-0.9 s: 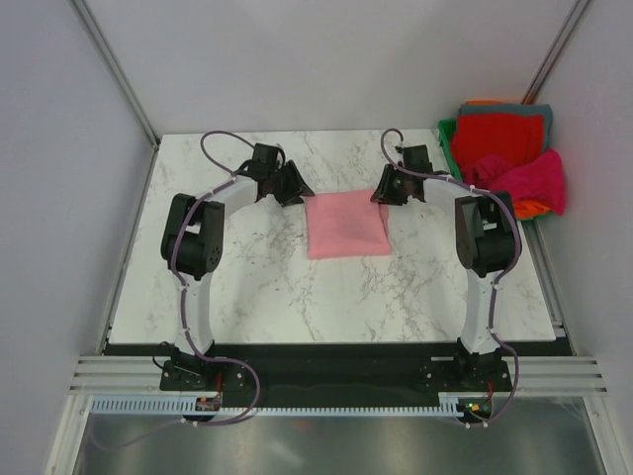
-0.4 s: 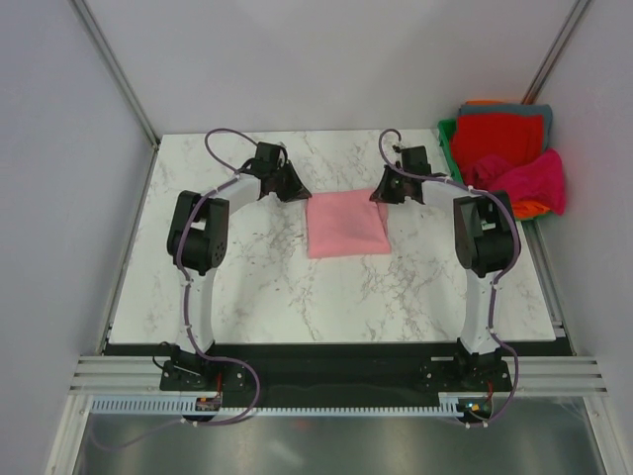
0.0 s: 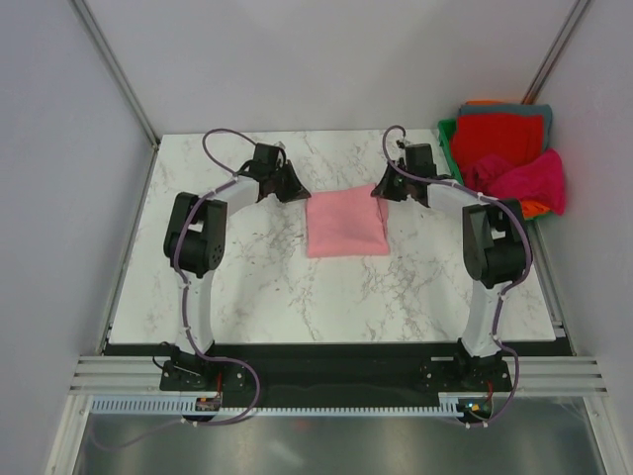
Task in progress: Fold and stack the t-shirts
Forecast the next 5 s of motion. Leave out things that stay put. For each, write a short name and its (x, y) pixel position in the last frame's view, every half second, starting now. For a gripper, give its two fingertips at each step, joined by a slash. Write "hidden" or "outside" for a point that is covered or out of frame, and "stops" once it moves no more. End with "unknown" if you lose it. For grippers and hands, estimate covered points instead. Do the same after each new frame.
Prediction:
folded pink t-shirt: (347, 222) (348, 219) (348, 222) (348, 222) (348, 222) (338, 219) (321, 215) (244, 203) (211, 200) stops
robot's left gripper: (310, 195)/(310, 195) (315, 184)/(315, 184) (306, 193)/(324, 183) (305, 201)/(319, 194) (310, 211)/(321, 205) (317, 210)/(317, 210) (291, 208)/(291, 208) (178, 219)/(199, 203) (244, 187)/(271, 174) (267, 193)/(292, 185) (250, 170)/(271, 160)
robot's right gripper: (374, 194)/(374, 194) (381, 193)/(381, 193) (381, 202)/(393, 206) (383, 202)/(396, 207) (383, 203)/(395, 208) (383, 199)/(395, 204) (384, 200)/(395, 205) (382, 197)/(393, 202) (386, 195)/(400, 200) (403, 190)/(419, 196) (406, 189)/(422, 196)

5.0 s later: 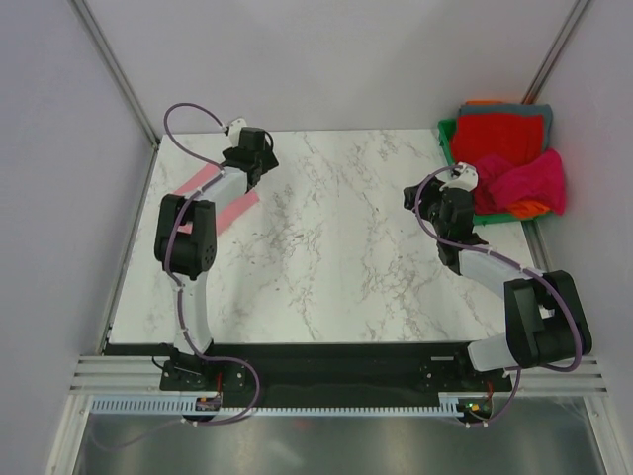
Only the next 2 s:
folded pink t-shirt: (209, 200) (208, 201) (201, 210) (193, 219) (191, 219)
robot's left gripper: (249, 172)/(270, 161) (254, 188)/(273, 178) (238, 220)/(257, 208) (239, 226)/(258, 213) (277, 206)/(302, 202)

